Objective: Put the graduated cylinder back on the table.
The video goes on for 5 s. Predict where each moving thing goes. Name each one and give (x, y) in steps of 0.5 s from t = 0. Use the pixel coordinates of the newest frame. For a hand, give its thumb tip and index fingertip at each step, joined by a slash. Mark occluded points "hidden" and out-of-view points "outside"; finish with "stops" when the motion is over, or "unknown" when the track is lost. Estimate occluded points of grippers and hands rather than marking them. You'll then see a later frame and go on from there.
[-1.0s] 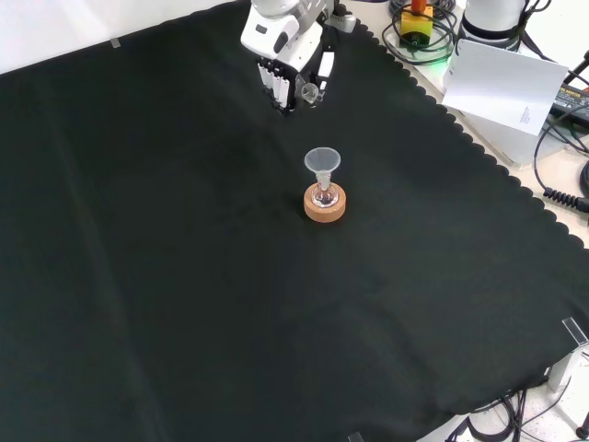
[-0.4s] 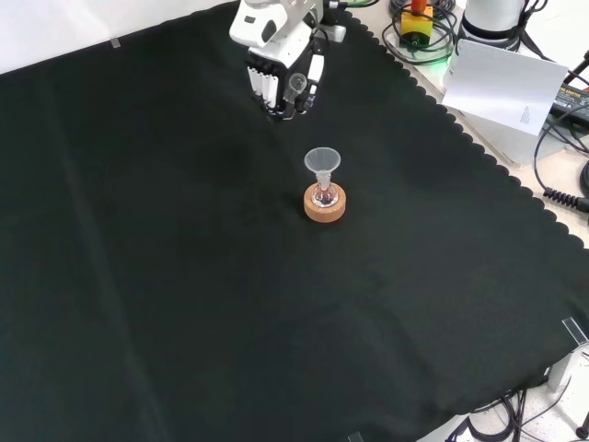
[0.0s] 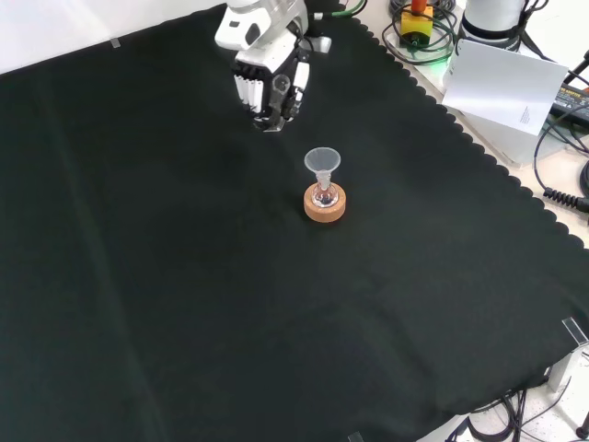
glass graduated cylinder: (274, 103) (256, 121) (251, 143) (243, 157) (238, 160) (235, 161) (233, 162) (234, 160) (233, 157) (231, 156) (227, 157)
five-fingered robot hand: (287, 117)/(267, 122) (266, 136)/(247, 140) (262, 158)/(242, 162) (254, 172)/(234, 175) (249, 176)/(228, 178) (246, 178)/(225, 179) (245, 178)/(225, 180) (247, 177)/(225, 179) (247, 174)/(222, 179) (245, 172)/(217, 179) (248, 171)/(211, 180)

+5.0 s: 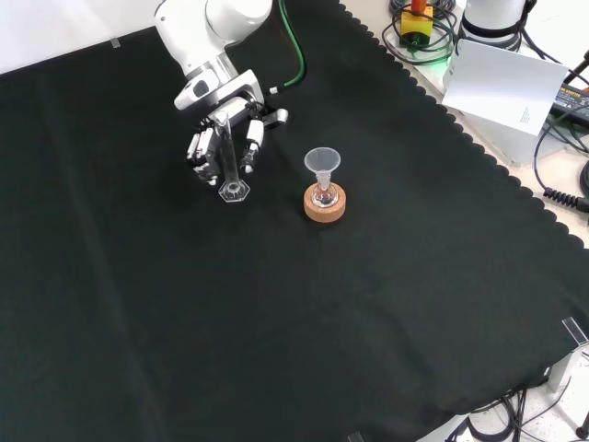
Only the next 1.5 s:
five-fingered robot hand: (248, 171)/(211, 180) (247, 157)/(189, 169) (243, 135)/(170, 142) (247, 92)/(168, 92)

